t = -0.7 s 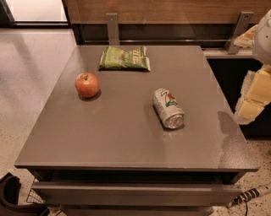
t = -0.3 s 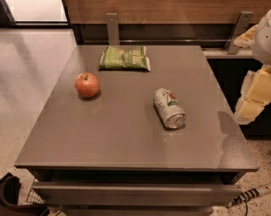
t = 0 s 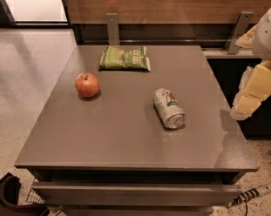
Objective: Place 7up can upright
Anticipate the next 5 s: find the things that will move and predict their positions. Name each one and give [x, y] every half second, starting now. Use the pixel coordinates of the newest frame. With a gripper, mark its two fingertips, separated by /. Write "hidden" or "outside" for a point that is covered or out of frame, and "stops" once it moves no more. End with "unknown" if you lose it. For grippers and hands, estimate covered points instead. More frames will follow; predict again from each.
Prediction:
robot gripper with yellow fingers: [235, 117]/[237, 43] [206, 99]/[231, 52] [188, 92]/[228, 61] [176, 91]/[228, 70] [164, 90]/[227, 79] [158, 95]/[223, 87] [155, 96]/[220, 87] [145, 102]/[207, 87] [144, 106]/[201, 92] [150, 109]/[192, 99] [157, 110]/[185, 102]

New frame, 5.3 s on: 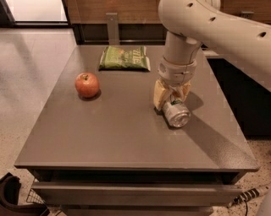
silver 7up can: [173, 107] [172, 107] [177, 99] [184, 87] [187, 76] [185, 76] [186, 83] [187, 91] [187, 95] stops
robot gripper with yellow fingers: [159, 109]/[182, 101] [158, 109]/[181, 101] [160, 100]/[181, 91] [165, 87]/[180, 76] [169, 76]/[181, 62] [170, 76]/[180, 61] [174, 84]/[182, 67] [177, 95]/[184, 74] [177, 100]/[183, 78] stops

